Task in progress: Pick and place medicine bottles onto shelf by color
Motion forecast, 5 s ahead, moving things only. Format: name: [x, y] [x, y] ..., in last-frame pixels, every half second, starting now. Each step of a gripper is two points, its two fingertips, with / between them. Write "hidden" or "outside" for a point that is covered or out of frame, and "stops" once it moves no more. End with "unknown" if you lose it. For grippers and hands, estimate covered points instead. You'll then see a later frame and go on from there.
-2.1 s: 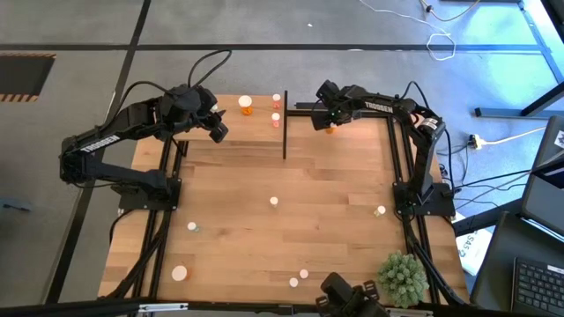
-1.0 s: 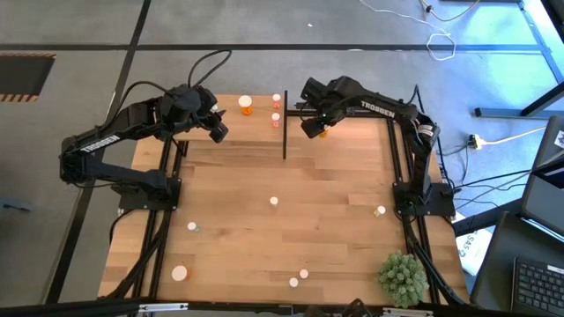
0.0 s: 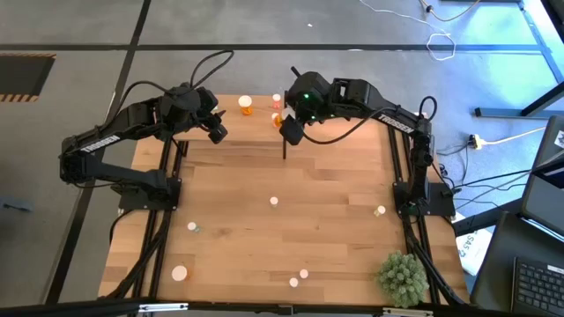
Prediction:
orange bottle with white cap: [283, 117] [276, 113] [271, 109] [270, 110] [266, 116] [262, 123] [259, 127] stops
robot's left gripper: [219, 101]/[226, 110] [220, 99]/[227, 109] [243, 113]/[244, 126] [242, 107]/[245, 119] [229, 115]/[231, 127] [224, 121]/[227, 133] [224, 121]/[227, 133] [224, 121]/[227, 133] [226, 122]/[228, 133] stops
robot's right gripper: [282, 123]/[290, 112] [273, 121]/[280, 109] [269, 117]/[275, 103] [266, 117]/[271, 104] [256, 131]/[261, 119] [258, 129]/[263, 118] [258, 133]/[262, 122] stops

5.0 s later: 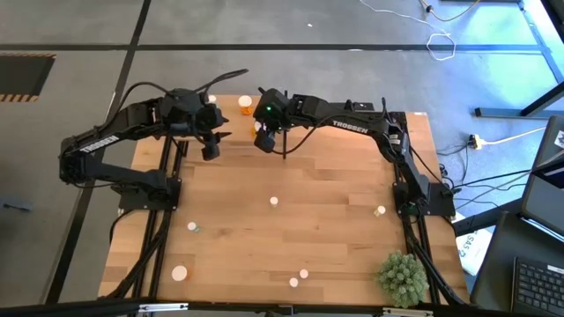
robot's right gripper: [257, 133]/[262, 123] [257, 133]/[262, 123] [257, 133]/[262, 123] [254, 132]/[259, 121] [253, 134]/[258, 123] [253, 134]/[258, 123] [253, 133]/[258, 123] [253, 133]/[258, 123] [252, 133]/[257, 122] [252, 132]/[257, 121] [247, 130]/[251, 118]

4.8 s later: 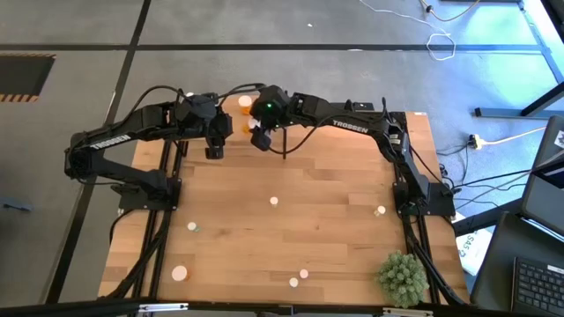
orange bottle with white cap: [251, 126] [247, 123] [239, 130] stops
robot's left gripper: [232, 118]/[233, 131] [233, 121]/[235, 133] [233, 126]/[236, 137] [237, 129]/[239, 140] [237, 130]/[239, 142] stops
robot's right gripper: [250, 131]/[255, 120] [246, 130]/[250, 118] [240, 137]/[243, 125] [239, 142]/[241, 129] [238, 143]/[240, 131] [238, 144]/[239, 131] [237, 143]/[239, 130] [237, 143]/[239, 130] [237, 143]/[239, 130] [238, 138]/[241, 125] [239, 138]/[242, 123]

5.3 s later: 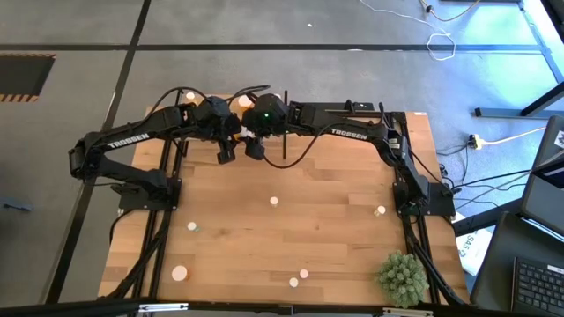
orange bottle with white cap: [238, 133] [238, 133] [236, 139] [229, 170] [221, 201] [202, 221] [191, 232] stops
small green bottle with white cap: [193, 227] [193, 227] [193, 227] [193, 227] [193, 227] [185, 234] [180, 238] stops
robot's left gripper: [239, 132]/[241, 142] [239, 132]/[241, 142] [239, 133]/[240, 141] [239, 133]/[241, 141] [239, 132]/[240, 140] [234, 135]/[236, 143] [218, 144]/[220, 152] [202, 173]/[202, 180] [191, 193]/[187, 201] [186, 201]/[181, 209] [188, 203]/[183, 211]
robot's right gripper: [239, 138]/[242, 123] [239, 138]/[242, 123] [239, 138]/[242, 123] [239, 138]/[242, 123] [239, 138]/[242, 123] [239, 138]/[242, 123] [246, 139]/[249, 123] [259, 154]/[258, 140] [274, 175]/[271, 161] [282, 192]/[280, 176] [297, 187]/[297, 172]

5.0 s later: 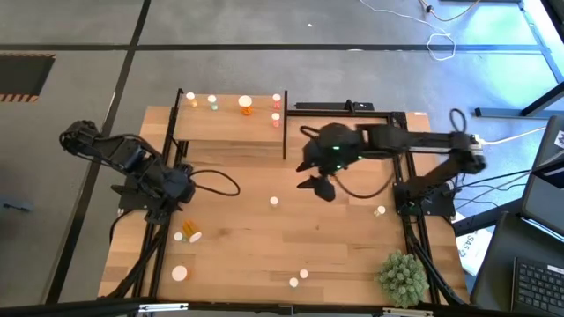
robot's left gripper: [188, 203]/[183, 211] [189, 202]/[184, 210] [191, 212]/[185, 220] [194, 223]/[188, 230] [194, 222]/[189, 230] [187, 236]/[180, 242] [184, 233]/[177, 239] [192, 224]/[185, 232] [199, 220]/[190, 235] [200, 222]/[191, 236] [195, 224]/[187, 237]
robot's right gripper: [297, 187]/[297, 172] [303, 211]/[295, 195] stops

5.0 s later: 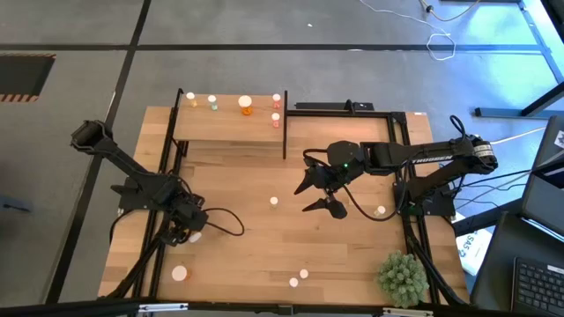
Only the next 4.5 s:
orange bottle with white cap: [191, 232] hidden hidden hidden hidden hidden hidden hidden [244, 180] [241, 154]
robot's left gripper: [195, 224]/[187, 237] [198, 224]/[190, 237] [201, 222]/[194, 236] [203, 221]/[198, 235] [202, 223]/[199, 233] [210, 219]/[207, 229] [224, 213]/[222, 224] [242, 203]/[241, 215] [253, 173]/[256, 184] [248, 141]/[256, 151]
robot's right gripper: [302, 211]/[295, 195] [302, 211]/[295, 195] [302, 211]/[295, 195] [302, 211]/[295, 195] [302, 211]/[295, 195] [302, 211]/[295, 195] [302, 211]/[295, 195] [302, 211]/[295, 195] [297, 202]/[292, 185] [290, 181]/[291, 163]

